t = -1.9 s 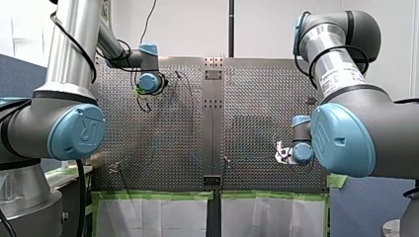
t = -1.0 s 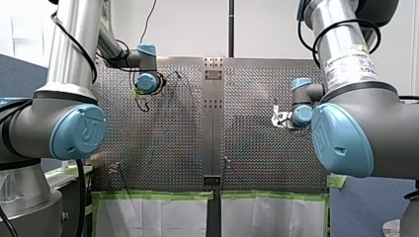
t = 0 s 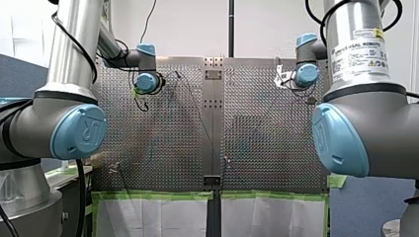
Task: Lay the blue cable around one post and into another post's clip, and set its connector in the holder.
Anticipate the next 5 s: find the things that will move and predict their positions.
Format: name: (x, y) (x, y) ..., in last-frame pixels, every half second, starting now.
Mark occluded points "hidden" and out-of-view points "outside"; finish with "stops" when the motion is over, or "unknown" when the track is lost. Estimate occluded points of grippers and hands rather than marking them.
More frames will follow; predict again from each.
robot's right gripper: (296, 84) (304, 82) (312, 100) (315, 96) (314, 95) (316, 98) (316, 99) stops

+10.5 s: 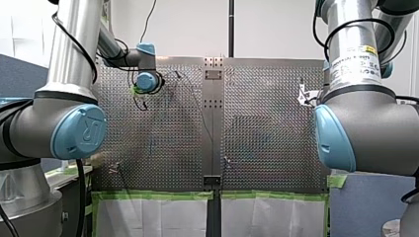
robot's left gripper: (161, 80) (163, 80) (170, 80) (166, 81) (166, 77) (160, 64) (163, 39) (175, 40) (173, 50) (171, 56) (168, 61)

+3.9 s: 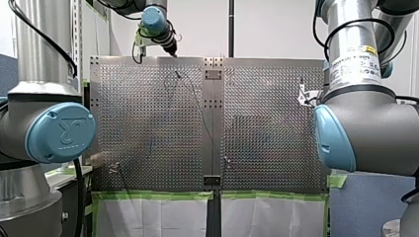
robot's left gripper: (174, 49) (172, 55) (169, 60) (161, 64) (160, 63) (160, 63) (159, 63) (164, 67) (176, 85) (180, 117) (175, 129)

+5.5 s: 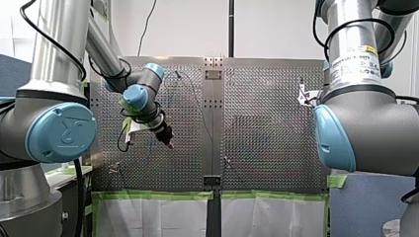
robot's left gripper: (170, 139) (164, 150) (157, 160) (159, 154) (164, 145) (166, 136) (168, 126) (162, 131) stops

